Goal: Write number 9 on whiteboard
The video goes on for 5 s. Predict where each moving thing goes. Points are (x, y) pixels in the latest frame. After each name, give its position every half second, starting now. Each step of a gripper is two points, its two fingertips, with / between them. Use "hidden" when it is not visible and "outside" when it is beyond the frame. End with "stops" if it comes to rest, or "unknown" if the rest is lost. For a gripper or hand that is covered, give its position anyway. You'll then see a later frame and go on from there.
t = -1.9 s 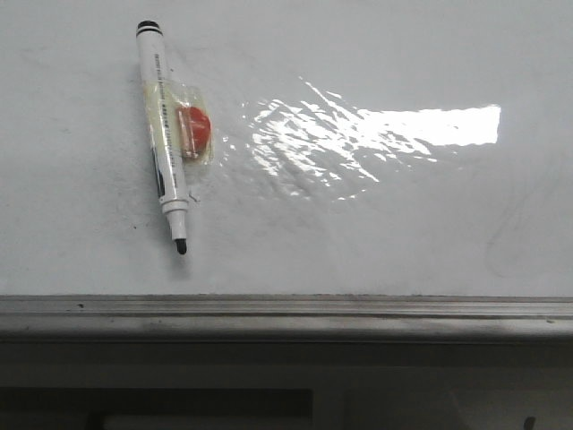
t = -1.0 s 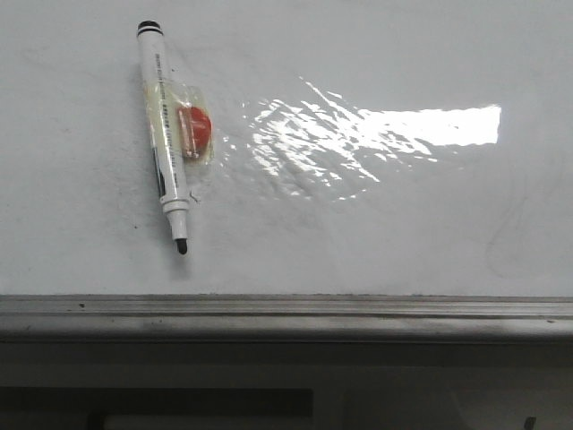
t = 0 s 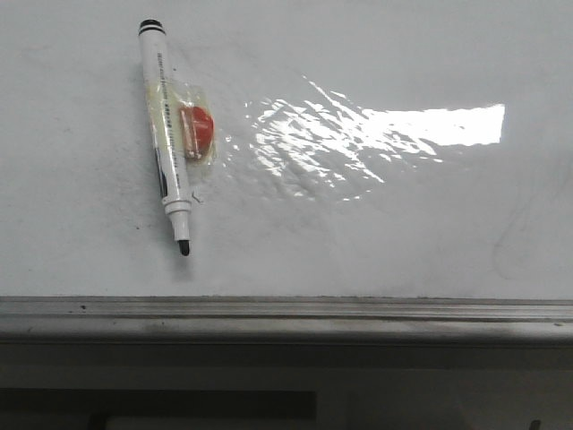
white marker with taped red magnet: (167, 134) (167, 134) (167, 134) (191, 95) (266, 99) (309, 101) (320, 83) hidden hidden (476, 2) (452, 9)
left gripper: outside outside (188, 136)/(130, 168) (221, 167)/(173, 166) (253, 257)/(224, 209) (269, 293)/(249, 227) (272, 272)/(256, 216) outside outside outside outside
right gripper: outside outside outside outside outside (197, 47)/(286, 31) (236, 69)/(289, 61) outside outside outside (420, 10)/(439, 4)

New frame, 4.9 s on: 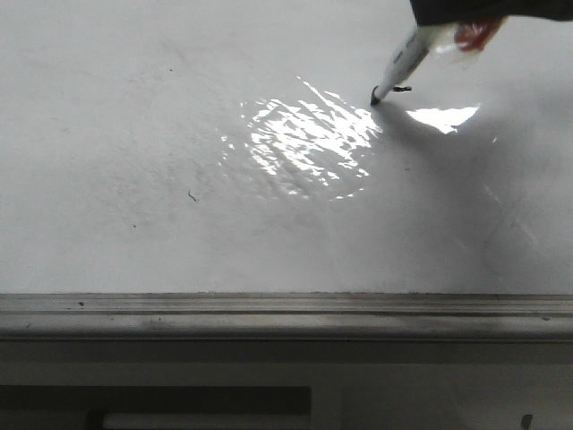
white marker with taped red magnet: (448, 11) (470, 4) (524, 125) (546, 13) (434, 31) (345, 39) (298, 106) (260, 142) (222, 105) (170, 120) (191, 176)
left gripper: outside outside outside outside outside (369, 238)/(273, 178) (315, 306)/(255, 252) (280, 332)/(235, 288) (260, 239)/(209, 219) (225, 177)/(178, 182) (254, 166)/(172, 180)
right gripper: (415, 11)/(434, 4) (437, 7)/(457, 2) (475, 138)/(497, 130) (506, 18)/(528, 9) (377, 38)/(401, 34) (272, 51)/(300, 48) outside outside outside outside outside

